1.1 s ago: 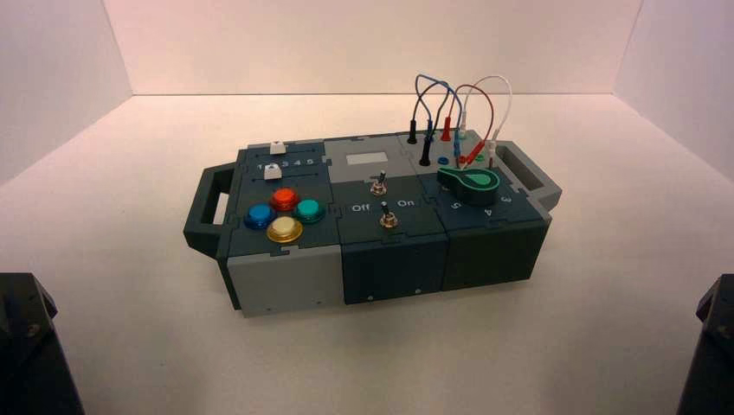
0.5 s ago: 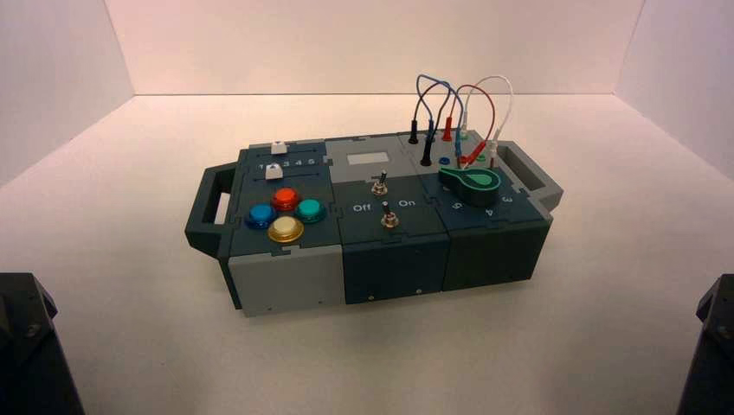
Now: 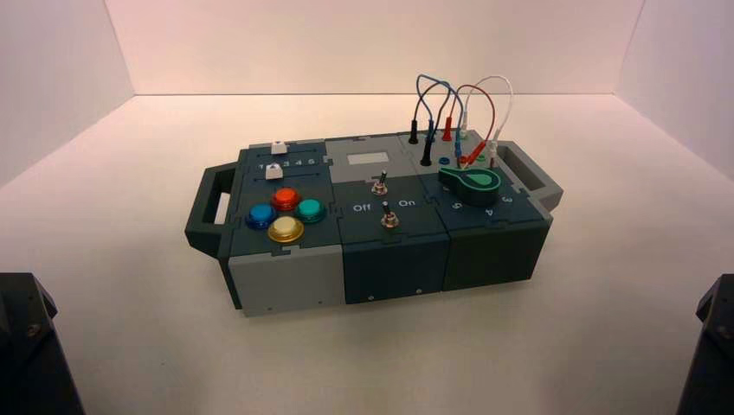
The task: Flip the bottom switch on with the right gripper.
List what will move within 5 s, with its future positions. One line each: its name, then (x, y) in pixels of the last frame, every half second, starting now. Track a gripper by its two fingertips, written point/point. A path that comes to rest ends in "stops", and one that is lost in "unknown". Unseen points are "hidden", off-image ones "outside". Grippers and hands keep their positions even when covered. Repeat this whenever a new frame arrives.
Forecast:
robot's left gripper: outside (132, 57)/(133, 57) (183, 136)/(184, 135) (204, 185)/(205, 185) (219, 202)/(220, 202) (220, 202)/(221, 202) (222, 205)/(222, 205) stops
robot's right gripper: outside outside outside (447, 30)/(448, 30) (419, 68)/(420, 68) (399, 83)/(399, 83) (374, 146)/(375, 147) (361, 175)/(362, 175) (369, 199)/(369, 200) (360, 203)/(361, 203) (367, 211)/(368, 211)

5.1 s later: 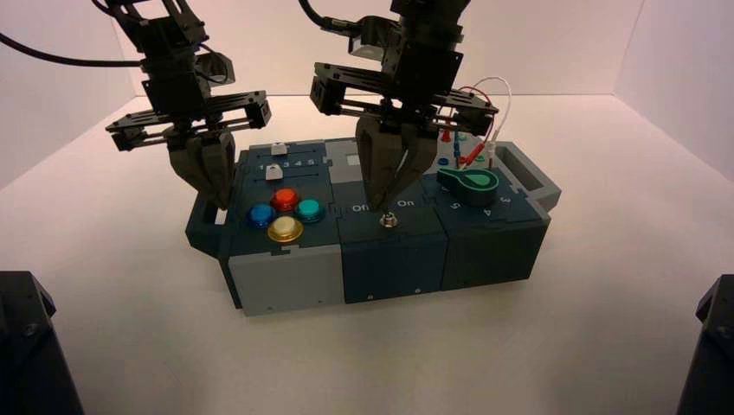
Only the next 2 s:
robot's right gripper: (369, 210)/(370, 210) (373, 212)/(374, 212) (378, 209)/(379, 209) (387, 213)/(388, 213) (376, 173)/(377, 173)

